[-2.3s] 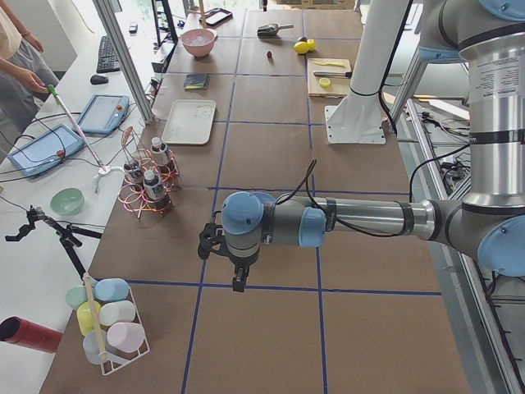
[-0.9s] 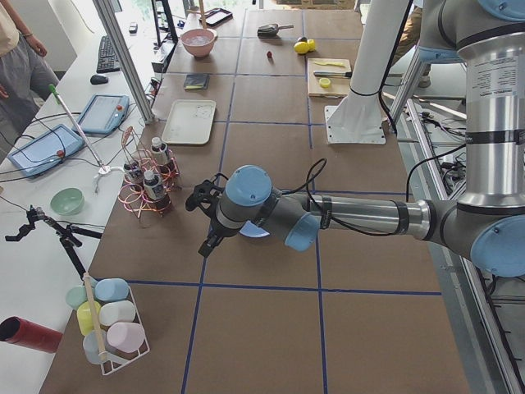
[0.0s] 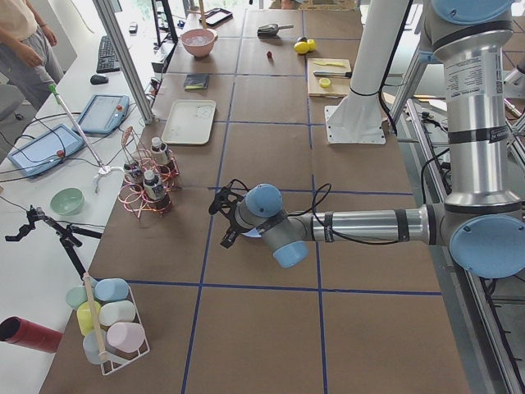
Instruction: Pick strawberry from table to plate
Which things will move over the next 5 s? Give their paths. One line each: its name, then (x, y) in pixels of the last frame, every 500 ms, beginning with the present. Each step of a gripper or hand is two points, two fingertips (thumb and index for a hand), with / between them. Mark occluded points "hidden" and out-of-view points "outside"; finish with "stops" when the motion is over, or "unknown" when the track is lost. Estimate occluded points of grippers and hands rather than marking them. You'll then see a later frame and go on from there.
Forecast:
blue plate: (253, 214) (253, 214) (253, 205) (252, 189) (250, 165) (251, 131) (260, 118) (264, 119) stops
black computer mouse: (99, 80) (99, 80) (99, 80) (99, 80) (99, 80) (96, 78) (88, 76) stops
hand of person in beige on the right: (49, 42)/(53, 46) (50, 48)/(54, 52) (46, 50)/(50, 54) (39, 49)/(43, 53) (32, 49)/(37, 53) (28, 56)/(32, 61) (26, 67)/(30, 71) (32, 68)/(36, 72) stops
hand of person in blue shirt: outside outside outside outside (71, 35)/(65, 41) (92, 67)/(86, 76) (91, 73)/(89, 80) stops
robot's left gripper: (225, 240)/(238, 219) (242, 244)/(245, 229) (253, 240)/(255, 229) (255, 226)/(255, 224) (247, 182)/(247, 181) (251, 145)/(251, 144) (262, 134)/(262, 133) (266, 135)/(266, 134) (256, 143)/(258, 128) (210, 174)/(222, 158) (182, 236)/(198, 215)
robot's right gripper: (249, 7)/(246, 0) (249, 7)/(246, 0) (250, 7)/(247, 0) (250, 7)/(247, 1) (251, 7)/(248, 1) (251, 8)/(249, 2) (252, 8)/(249, 2) (252, 8)/(249, 2) (252, 7)/(249, 1) (252, 16)/(247, 10) (253, 22)/(249, 17)

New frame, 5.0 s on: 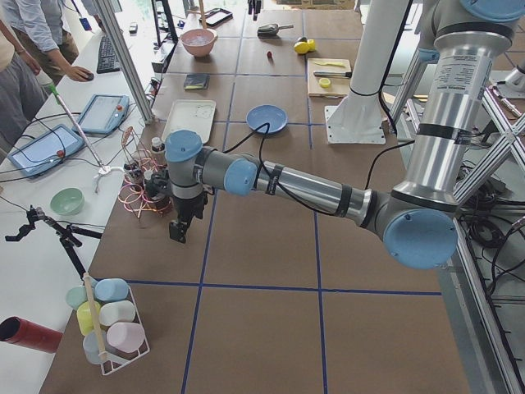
red strawberry: (269, 55) (269, 55) (269, 55) (269, 55) (269, 55) (269, 55) (269, 55) (267, 57) (257, 76) (261, 100) (264, 116)
hand of person in beige on the right: (34, 71)/(38, 75) (32, 69)/(36, 73) (29, 68)/(33, 72) (29, 67)/(33, 71) (28, 67)/(32, 71) (28, 67)/(32, 71) (27, 67)/(31, 71) (23, 65)/(28, 70) (29, 63)/(33, 67) (30, 57)/(34, 61) (30, 55)/(34, 59)
robot's left gripper: (184, 242)/(200, 220) (213, 295)/(225, 265) (234, 303)/(242, 271) (234, 301)/(243, 270) (234, 298)/(242, 267) (234, 297)/(242, 267) (234, 296)/(242, 265) stops
robot's right gripper: (253, 22)/(249, 17) (256, 29)/(252, 23) (264, 36)/(259, 30) (266, 50)/(261, 43) (267, 56)/(262, 49) (269, 59)/(265, 53) (270, 60)/(268, 57) (266, 61)/(264, 59) (257, 79)/(256, 77) (260, 107)/(259, 103) (263, 119)/(263, 115)

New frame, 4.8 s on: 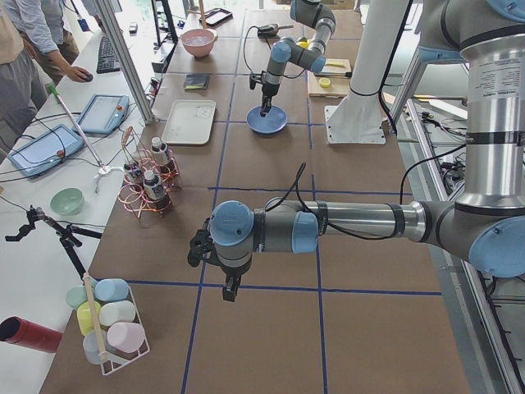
hand of person in blue shirt: (88, 73)/(87, 80) (88, 73)/(87, 80) (88, 73)/(87, 80) (88, 73)/(87, 80) (88, 73)/(87, 80) (88, 73)/(87, 80) (88, 73)/(87, 80) (87, 73)/(86, 81) (87, 74)/(86, 81) (82, 67)/(79, 75) (76, 60)/(71, 69)
robot's right gripper: (262, 116)/(262, 112) (264, 121)/(264, 117) (266, 123)/(266, 117) (261, 117)/(260, 106) (241, 81)/(238, 73) (235, 42)/(230, 34) (250, 20)/(244, 13) (261, 12)/(257, 5) (261, 5)/outside (262, 5)/outside (264, 6)/outside

